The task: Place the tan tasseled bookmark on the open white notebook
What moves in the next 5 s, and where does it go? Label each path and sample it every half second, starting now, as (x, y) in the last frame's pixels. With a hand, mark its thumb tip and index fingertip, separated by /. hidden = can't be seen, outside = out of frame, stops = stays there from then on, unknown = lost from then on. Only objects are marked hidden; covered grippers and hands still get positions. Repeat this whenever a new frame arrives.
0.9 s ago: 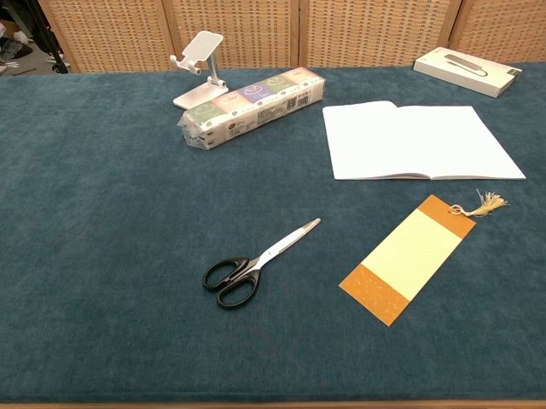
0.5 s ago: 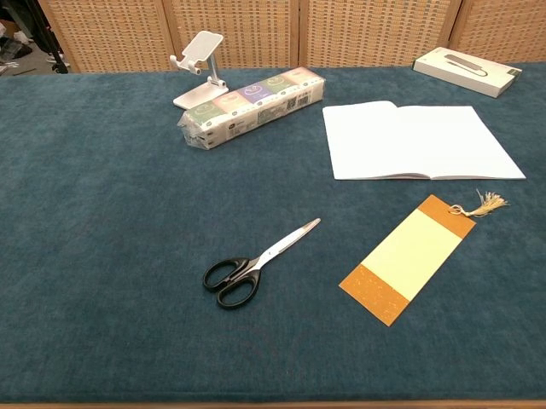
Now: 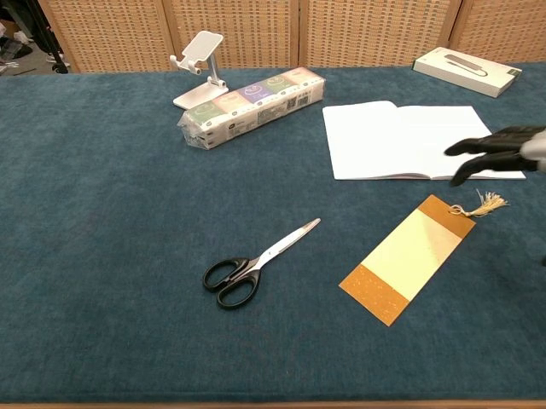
tan tasseled bookmark: (410, 256) (410, 256) (410, 256) (410, 256) (419, 261) (428, 241) (431, 125) (435, 89) (444, 113) (454, 120) (444, 127)
silver and black robot hand: (543, 262)/(452, 184) (466, 272)/(397, 217) (465, 275)/(397, 225) (459, 280)/(392, 232) (449, 282)/(395, 243) (452, 263)/(401, 227) (454, 144)/(409, 116) (459, 98)/(414, 83) (468, 113)/(421, 108) (479, 117)/(430, 117) (479, 115)/(412, 115)

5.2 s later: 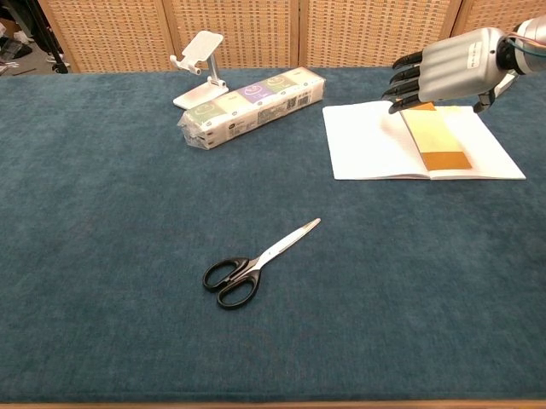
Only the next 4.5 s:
silver and black robot hand: (475, 111)/(390, 112) (467, 93)/(450, 92) (468, 113)/(464, 111) (476, 145)/(471, 143) (484, 167)/(478, 165) (487, 177)/(481, 174) (488, 180)/(481, 177) (483, 177)/(477, 174) (474, 160)/(461, 146) (454, 130)/(418, 71)

